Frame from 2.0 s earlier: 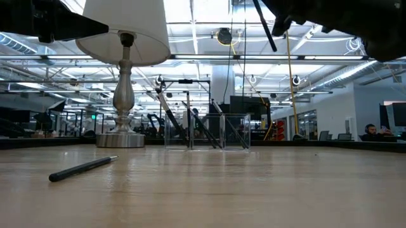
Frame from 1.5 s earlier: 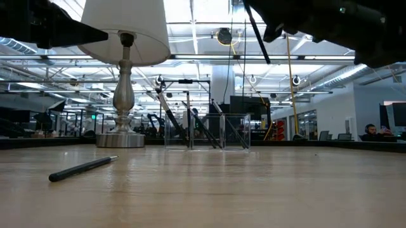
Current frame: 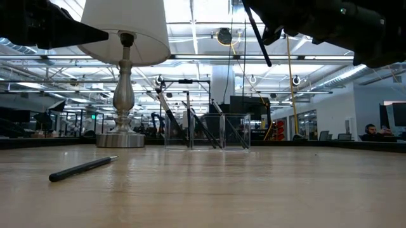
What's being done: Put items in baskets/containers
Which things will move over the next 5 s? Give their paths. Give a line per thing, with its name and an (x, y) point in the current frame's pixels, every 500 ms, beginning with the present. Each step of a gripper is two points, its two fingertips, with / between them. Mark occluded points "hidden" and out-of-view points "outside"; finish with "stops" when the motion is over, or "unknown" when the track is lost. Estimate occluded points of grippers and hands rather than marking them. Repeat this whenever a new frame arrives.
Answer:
thin black makeup brush: (255, 27) hidden (220, 12) (215, 54) (223, 79) (227, 104) (230, 121) (231, 125) stops
robot's left gripper: (109, 35)/(108, 35) (109, 35)/(108, 35) (110, 37)/(110, 37) (110, 37)/(110, 37) (110, 37)/(110, 37) (112, 38)/(112, 38) (112, 38)/(112, 38) (112, 38)/(112, 38) (112, 38)/(112, 38) (108, 25)/(106, 24) (83, 92)/(80, 91)
robot's right gripper: outside outside outside (208, 38)/(208, 38) (216, 60)/(216, 60) (218, 89)/(218, 89) (217, 101)/(217, 101) (217, 109)/(217, 109) (215, 86)/(218, 87) (198, 39)/(198, 39) (168, 111)/(168, 111)

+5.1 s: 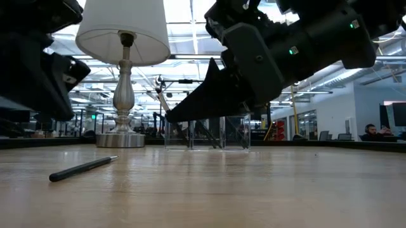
black brush with silver tip: (83, 168) (94, 168) (144, 167) (206, 165) (252, 164) (297, 163) (325, 163) (327, 153) (260, 74) (248, 39) (235, 8)
robot's left gripper: (73, 118)/(68, 117) (78, 171)/(73, 172) (129, 156)/(126, 157) (132, 154)/(129, 155) (128, 154)/(125, 155) (130, 153)/(127, 154) (129, 154)/(126, 155) (133, 153)/(130, 154) (137, 149)/(134, 151) (144, 71)/(141, 72) outside
robot's right gripper: (167, 116)/(167, 116) (170, 121)/(170, 121) (174, 129)/(174, 129) (218, 92)/(218, 92) (264, 126)/(272, 135) (270, 152)/(283, 157) (316, 185)/(320, 183) (303, 181)/(303, 180) (225, 46)/(225, 46) outside outside

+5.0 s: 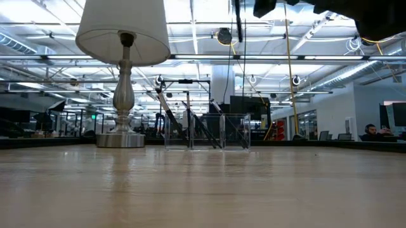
black brush with silver tip: (237, 8) (201, 9) (191, 8) (190, 7) (190, 6) (191, 6) (147, 4) (127, 35) (142, 58) (164, 75) (181, 101)
robot's left gripper: outside outside outside outside outside outside outside outside (135, 29)/(135, 29) (158, 55)/(158, 55) (178, 76)/(179, 76)

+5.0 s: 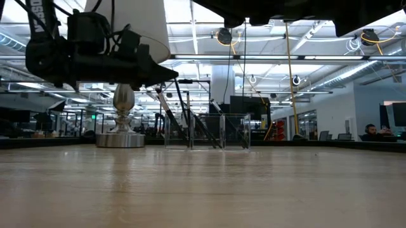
black brush with silver tip: (181, 101) (182, 118) (176, 122) stops
robot's left gripper: (178, 76)/(179, 76) (183, 95)/(183, 95) (182, 99)/(184, 98) (166, 46)/(168, 43) (131, 13)/(131, 12) outside outside (83, 3)/(83, 3) (90, 29)/(90, 29) (100, 63)/(100, 63) (102, 67)/(102, 67)
robot's right gripper: outside outside outside outside outside outside outside (331, 8)/(331, 8) (327, 34)/(327, 34) (321, 51)/(321, 51) (321, 64)/(321, 64)

